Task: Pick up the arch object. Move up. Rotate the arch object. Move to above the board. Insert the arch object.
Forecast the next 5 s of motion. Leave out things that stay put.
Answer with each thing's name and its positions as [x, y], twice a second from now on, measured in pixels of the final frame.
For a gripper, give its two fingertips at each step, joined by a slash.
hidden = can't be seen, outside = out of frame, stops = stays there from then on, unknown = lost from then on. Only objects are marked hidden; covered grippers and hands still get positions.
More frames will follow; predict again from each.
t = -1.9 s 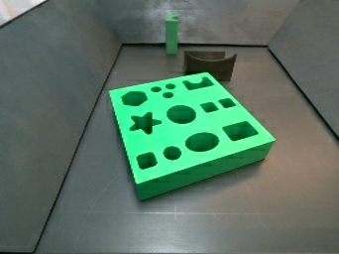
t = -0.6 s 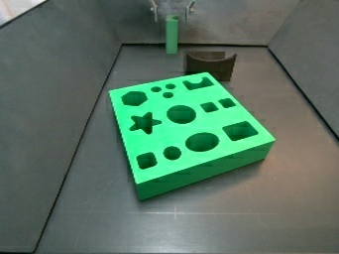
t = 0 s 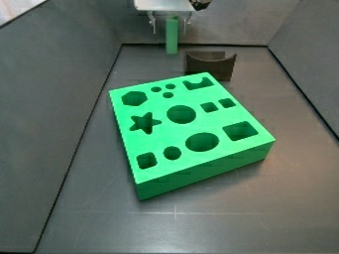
green arch block: [172, 34] [171, 34] [170, 34] [170, 31] [170, 19] [164, 9] [156, 3] [153, 8] [152, 16] [151, 25] [152, 48]
gripper: [183, 34]/[158, 34] [175, 34]/[164, 34] [174, 34]/[163, 33] [175, 31]/[163, 31] [175, 16]/[163, 16] [169, 5]/[156, 6] outside outside outside [157, 27]/[141, 27] [158, 49]/[143, 49]

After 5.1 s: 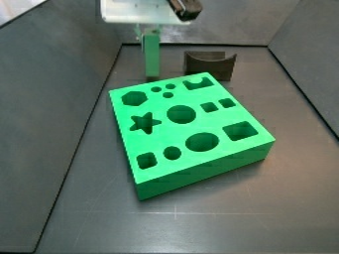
green arch block: [152, 52] [153, 59] stops
gripper: [158, 54]/[143, 53] [167, 58]/[135, 57] [167, 58]/[135, 57] [167, 58]/[135, 57] [167, 47]/[135, 47] [166, 27]/[132, 26] [164, 30]/[134, 26] [161, 32]/[138, 24] [156, 33]/[143, 23] [150, 34]/[148, 23] [148, 41]/[149, 29]

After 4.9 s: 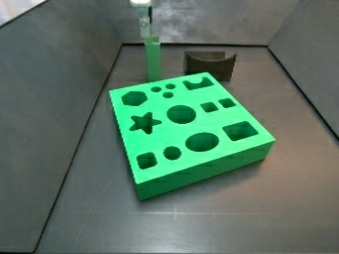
green arch block: [153, 59] [153, 59] [150, 50] [145, 34] [139, 12] [133, 1] hidden hidden hidden hidden hidden
gripper: [148, 37]/[149, 25] [148, 56]/[150, 44] [148, 58]/[148, 52] [140, 36]/[141, 30] [132, 6]/[134, 1] outside outside outside outside outside outside

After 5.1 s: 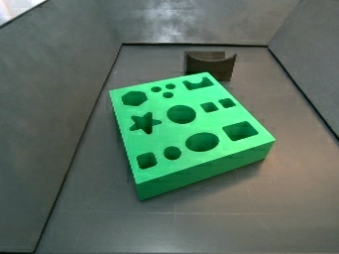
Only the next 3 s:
green arch block: hidden [180, 4] [190, 15] [193, 21] [196, 35] [198, 49] [201, 63]
gripper: outside outside [209, 11]/[186, 12] [211, 21]/[191, 24] [219, 45]/[201, 48] [216, 60]/[199, 62] [212, 66]/[196, 69]

